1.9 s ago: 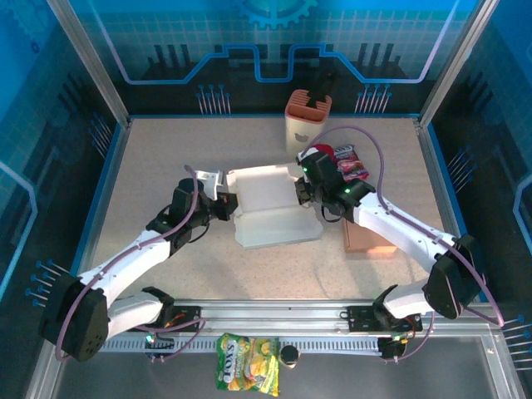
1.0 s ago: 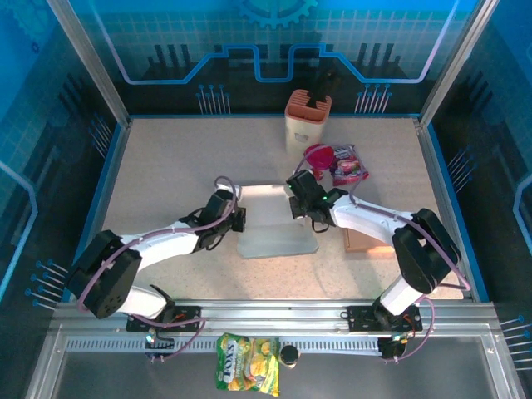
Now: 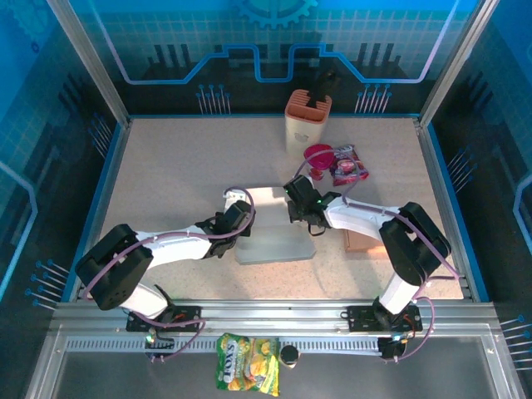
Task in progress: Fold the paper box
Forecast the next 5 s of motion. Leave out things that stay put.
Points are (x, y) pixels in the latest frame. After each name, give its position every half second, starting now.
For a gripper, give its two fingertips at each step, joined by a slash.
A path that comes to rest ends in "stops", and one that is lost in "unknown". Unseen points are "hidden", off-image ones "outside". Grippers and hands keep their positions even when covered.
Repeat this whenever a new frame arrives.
white paper box: (273, 227) (271, 228) (273, 227) (275, 223) (276, 224) (277, 223) (277, 222) (272, 223) (259, 225) (252, 227) (256, 224)
robot's left gripper: (239, 214)/(239, 214) (240, 213)/(240, 213) (239, 211)/(240, 211) (241, 208)/(241, 208) (241, 205)/(242, 205) (243, 204)/(243, 204) (244, 201)/(251, 202) (246, 188)/(264, 192) (222, 185)/(245, 187) (221, 187)/(243, 188) (230, 192)/(249, 193)
robot's right gripper: (301, 207)/(302, 207) (303, 209)/(304, 209) (293, 207)/(304, 206) (299, 196)/(315, 198) (305, 180)/(318, 189) (302, 181)/(313, 188) (305, 188)/(312, 193) (310, 204)/(318, 210) (312, 202)/(324, 212) (297, 210)/(312, 215) (264, 214)/(283, 200)

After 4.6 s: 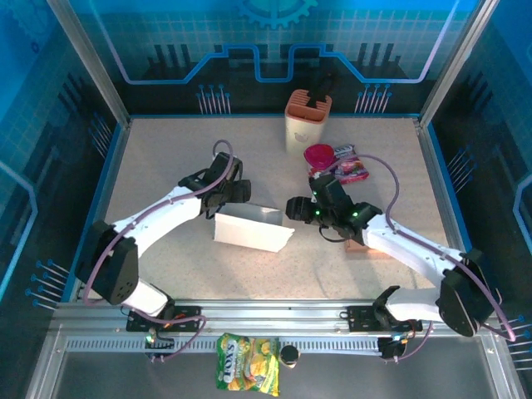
white paper box: (251, 227) (257, 224) (264, 220) (265, 224) (272, 225) (277, 221) (273, 218) (274, 220) (278, 223) (283, 225) (283, 225)
robot's left gripper: (223, 189)/(244, 189) (230, 192)/(250, 193) (234, 186)/(255, 187) (235, 177)/(255, 176) (210, 165)/(231, 160) (217, 216)/(236, 214) (214, 239)/(232, 237) (233, 257)/(249, 255) (257, 252)/(270, 246) (258, 252)/(265, 249) (251, 247)/(251, 247)
robot's right gripper: (290, 207)/(306, 210) (262, 216)/(281, 200) (260, 228)/(268, 217) (260, 229)/(261, 228) (261, 217)/(262, 216) (264, 193)/(265, 193) (258, 188)/(264, 195) (264, 165)/(279, 177) (321, 175)/(335, 184) (331, 183)/(345, 190) (323, 204)/(335, 210)

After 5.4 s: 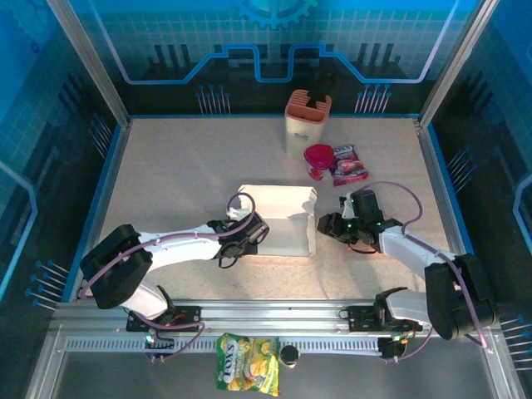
robot's right gripper: (318, 226)/(327, 230) (312, 227)/(318, 230) (314, 226)/(322, 231) (312, 236)/(319, 240) (308, 236)/(314, 238) (304, 235)/(311, 237) (306, 237)/(312, 238) (310, 236)/(312, 236) (312, 235)/(313, 235) (312, 237)/(314, 237) (306, 235)/(316, 234)

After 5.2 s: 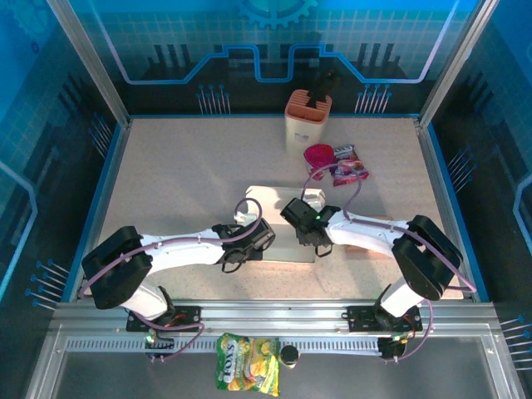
white paper box: (283, 224) (285, 224) (279, 224) (279, 224) (278, 222) (276, 221) (275, 221) (275, 221) (275, 220) (273, 218) (272, 216)
robot's left gripper: (250, 247)/(250, 247) (251, 247)/(251, 247) (251, 248)/(251, 248) (247, 247)/(247, 247) (241, 242)/(245, 242) (227, 228)/(244, 228) (221, 201)/(238, 203) (234, 200)/(245, 203) (234, 196)/(244, 199) (229, 190)/(242, 193) (230, 184)/(243, 187)
robot's right gripper: (309, 233)/(319, 232) (315, 238)/(321, 237) (315, 235)/(316, 235) (307, 238)/(314, 237) (302, 224)/(318, 220) (312, 210)/(326, 206) (308, 201)/(317, 199) (309, 198)/(314, 197) stops

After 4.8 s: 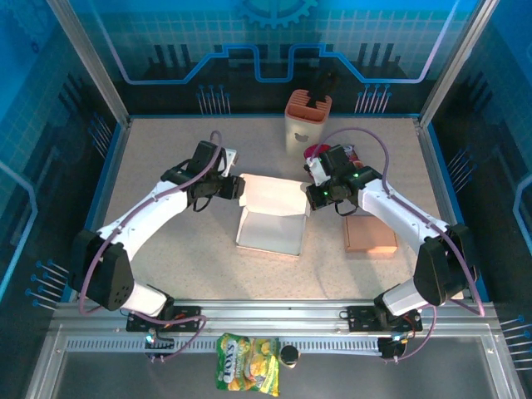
white paper box: (272, 216) (272, 216) (269, 213) (258, 205) (256, 209) (264, 218) (268, 223) (271, 228) stops
robot's left gripper: (226, 183)/(240, 187) (237, 189)/(242, 190) (240, 185)/(240, 185) (226, 180)/(227, 180) (223, 192)/(224, 192) (230, 205)/(230, 205) (234, 212)/(234, 212) (239, 218)/(239, 218) (239, 222)/(239, 222) stops
robot's right gripper: (311, 197)/(311, 197) (310, 197)/(311, 197) (308, 193)/(308, 193) (289, 178)/(290, 178) (284, 190)/(284, 190) (291, 196)/(291, 196) (293, 208)/(296, 207) (295, 228)/(311, 229) (291, 228)/(303, 236) (279, 214)/(285, 223) (280, 219)/(280, 220)

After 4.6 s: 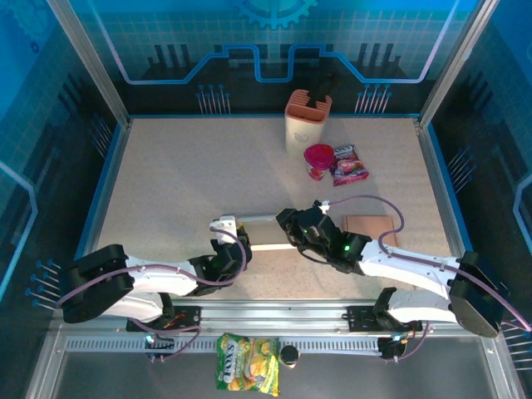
robot's left gripper: (238, 224)/(238, 224) (235, 227)/(242, 226) (225, 234)/(243, 234) (231, 237)/(246, 233) (241, 239)/(251, 237) (240, 240)/(248, 238) (239, 240)/(247, 239) (238, 239)/(246, 238) (244, 244)/(244, 244) (241, 244)/(241, 244) (237, 240)/(237, 240)
robot's right gripper: (279, 215)/(283, 223) (281, 222)/(281, 222) (284, 232)/(284, 232) (286, 239)/(287, 239) (288, 242)/(288, 243) (306, 227)/(319, 238) (306, 219)/(320, 223) (296, 224)/(301, 225) (302, 239)/(311, 240) (298, 234)/(311, 238) (288, 224)/(295, 228)

